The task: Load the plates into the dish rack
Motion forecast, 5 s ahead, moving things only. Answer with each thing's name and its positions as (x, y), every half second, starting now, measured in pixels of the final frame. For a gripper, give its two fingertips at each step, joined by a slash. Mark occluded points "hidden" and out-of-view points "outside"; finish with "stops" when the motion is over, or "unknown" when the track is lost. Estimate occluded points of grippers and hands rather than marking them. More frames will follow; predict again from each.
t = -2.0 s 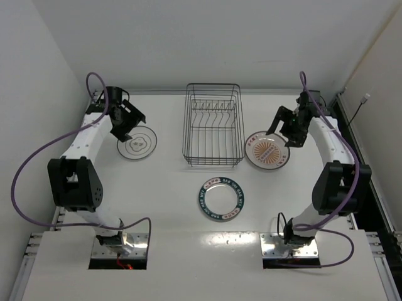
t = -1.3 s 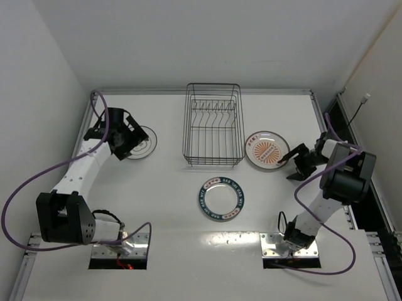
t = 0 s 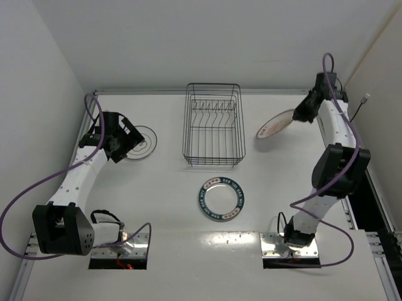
orange sunburst plate: (276, 124) (260, 89) (242, 101) (236, 104) (232, 106) (231, 107) (231, 107) (231, 107) hidden (231, 107) (231, 107)
green-rimmed plate: (221, 199) (221, 199) (221, 199) (221, 199) (221, 199) (221, 199) (221, 199) (223, 179) (241, 126) (239, 97) (230, 94)
robot's left gripper: (128, 153)/(143, 141) (129, 152)/(143, 139) (127, 153)/(142, 140) (126, 153)/(141, 139) (128, 154)/(143, 141) (130, 159)/(144, 145) (137, 161)/(153, 149) (136, 159)/(152, 147) (140, 158)/(158, 150) (131, 156)/(152, 150) (125, 155)/(149, 150)
robot's right gripper: (294, 117)/(294, 117) (274, 85)/(274, 85) (256, 92)/(256, 92) (243, 91)/(245, 92) (255, 97)/(259, 98) (250, 177)/(258, 184) (239, 196)/(246, 203) (238, 201)/(239, 201) (259, 154)/(259, 154) (251, 89)/(251, 89) (238, 89)/(238, 89)

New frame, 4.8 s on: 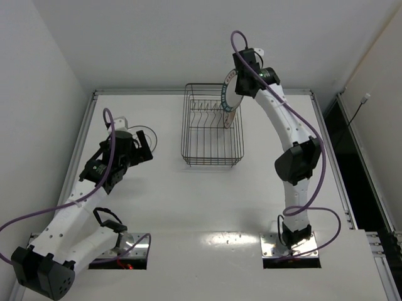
green-rimmed plate: (232, 91) (226, 99) (225, 103) (225, 106) stops
white plate with thin dark rings: (137, 142) (137, 142) (137, 142) (137, 142) (137, 142) (137, 142) (137, 142) (135, 143) (135, 140) (142, 123) (158, 96)
robot's left gripper: (126, 156)/(149, 150) (124, 155)/(148, 151) (123, 157)/(147, 154) (120, 157)/(144, 154) (125, 146)/(148, 142) (147, 136)/(167, 135) (143, 145)/(160, 145) (149, 143)/(155, 143) (151, 141)/(152, 141) (156, 111)/(156, 111) (161, 82)/(161, 82)
robot's right gripper: (244, 91)/(244, 91) (232, 94)/(232, 94) (235, 94)/(235, 94) (226, 106)/(228, 106) (213, 91)/(230, 92) (240, 104)/(259, 104) (244, 111)/(263, 110) (246, 112)/(265, 112) (246, 114)/(266, 114) stops

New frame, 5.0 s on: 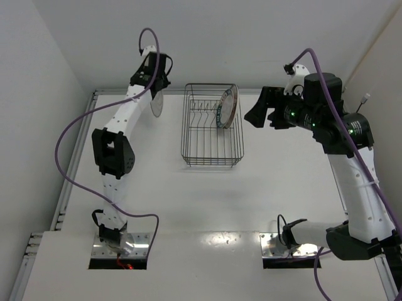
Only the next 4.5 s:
white plate with thin dark rings: (156, 98) (188, 59) (212, 71) (212, 85) (212, 93) (213, 97) (214, 99) (217, 102) (219, 109) (219, 109)
robot's left gripper: (161, 82)/(161, 82) (184, 47)/(184, 47) (207, 59)/(207, 59) (205, 83)/(205, 83) (208, 80)/(208, 80) (209, 84)/(209, 84) (213, 89)/(213, 89) (215, 89)/(215, 89) (212, 91)/(217, 89) (188, 89)/(198, 86)
robot's right gripper: (247, 116)/(266, 116) (246, 118)/(266, 118) (247, 120)/(266, 120) (247, 120)/(266, 120) (247, 121)/(267, 122) (247, 122)/(266, 123) (247, 123)/(267, 124) (248, 123)/(268, 124) (253, 125)/(273, 126) (259, 128)/(284, 133)

